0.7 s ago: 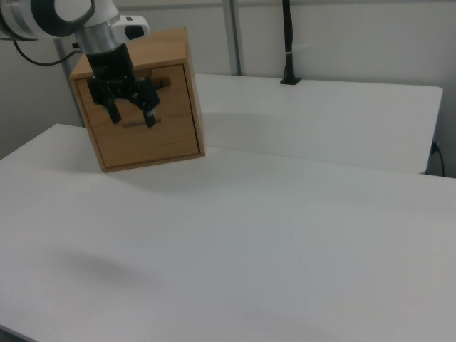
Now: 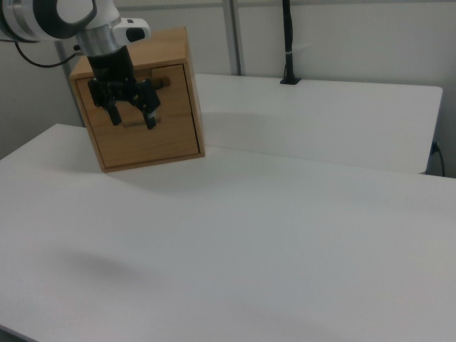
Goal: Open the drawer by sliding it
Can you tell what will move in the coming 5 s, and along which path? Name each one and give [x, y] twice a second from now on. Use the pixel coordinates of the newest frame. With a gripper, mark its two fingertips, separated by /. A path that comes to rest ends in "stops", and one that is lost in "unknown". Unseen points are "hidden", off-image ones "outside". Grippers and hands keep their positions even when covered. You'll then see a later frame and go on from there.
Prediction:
wooden drawer with black handle: [135, 88] [135, 88] [135, 88] [135, 88] [135, 88] [135, 88] [135, 93] [132, 103] [130, 114] [128, 123] [128, 125]
gripper: [152, 126]/[120, 123] [147, 127]/[117, 122] [139, 106]/[122, 88] [142, 95]/[137, 70] [139, 93]/[137, 78] [136, 96]/[134, 82] [139, 94]/[139, 89] [138, 102]/[137, 97] [134, 123]/[134, 119] [136, 141]/[136, 135] [150, 131]/[148, 108]

